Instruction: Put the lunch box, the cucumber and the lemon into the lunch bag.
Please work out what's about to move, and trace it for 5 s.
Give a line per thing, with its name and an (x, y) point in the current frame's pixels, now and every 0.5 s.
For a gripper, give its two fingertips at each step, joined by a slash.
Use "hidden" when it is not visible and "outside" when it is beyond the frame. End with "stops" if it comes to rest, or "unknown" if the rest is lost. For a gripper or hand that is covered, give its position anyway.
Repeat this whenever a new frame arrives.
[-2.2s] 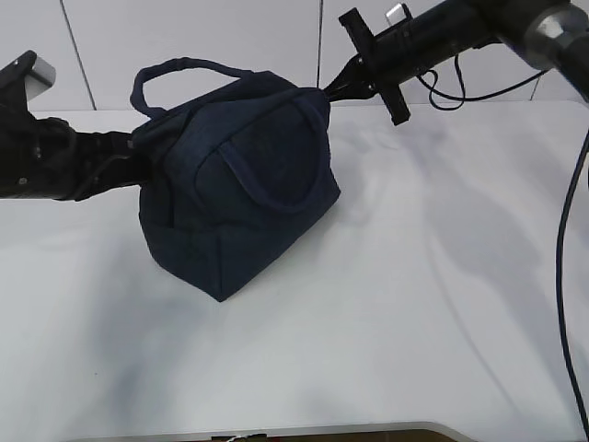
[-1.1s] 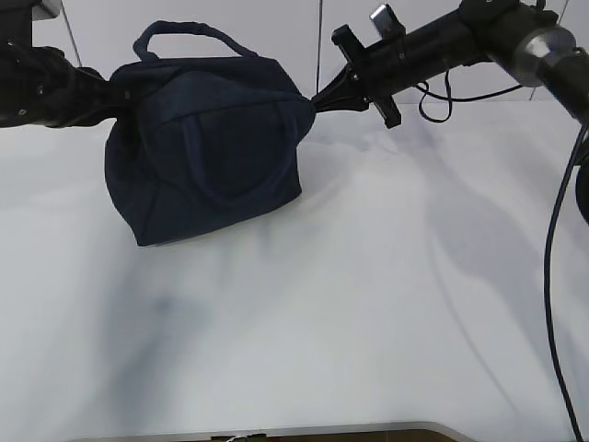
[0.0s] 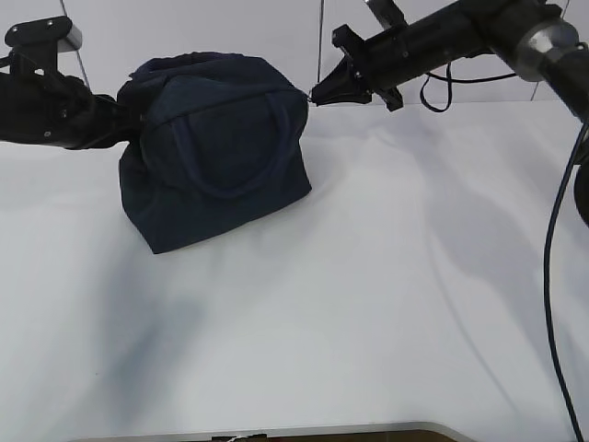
navy blue lunch bag: (212, 149) (214, 154) (217, 156) (220, 158) (220, 160) (217, 160) stops
robot's left gripper: (139, 129)/(139, 129) (141, 130)/(142, 130) (149, 131)/(150, 131) (151, 132)/(179, 134) (128, 88)/(157, 98) outside (190, 13)/(216, 14) (203, 42)/(229, 45) (215, 61)/(240, 62) (227, 70)/(228, 70) (228, 72)/(229, 72)
robot's right gripper: (318, 98)/(318, 98) (323, 121)/(323, 121) (318, 86)/(319, 87) (311, 78)/(312, 78) (311, 78)/(312, 78) (312, 78)/(312, 78) (303, 80)/(303, 80) (305, 81)/(305, 82) (306, 83)/(306, 83) (306, 83)/(306, 83) (322, 97)/(322, 97)

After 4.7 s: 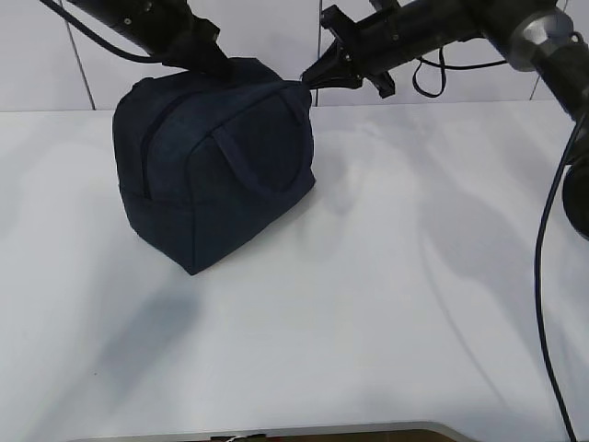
robot's left gripper: (228, 72)/(228, 72) (235, 70)/(235, 70) (240, 74)/(241, 74) (242, 78)/(242, 78) (242, 78)/(243, 78) (241, 79)/(241, 79) (241, 80)/(241, 80) (234, 85)/(235, 85) (223, 95)/(240, 102) (163, 12)/(183, 28) outside
robot's right gripper: (306, 83)/(306, 83) (325, 101)/(326, 102) (323, 132)/(324, 132) (319, 146)/(319, 146) (308, 143)/(318, 149) (315, 86)/(327, 94) (356, 54)/(371, 56) (377, 53)/(393, 54) (386, 52)/(403, 53) (410, 28)/(429, 29) outside

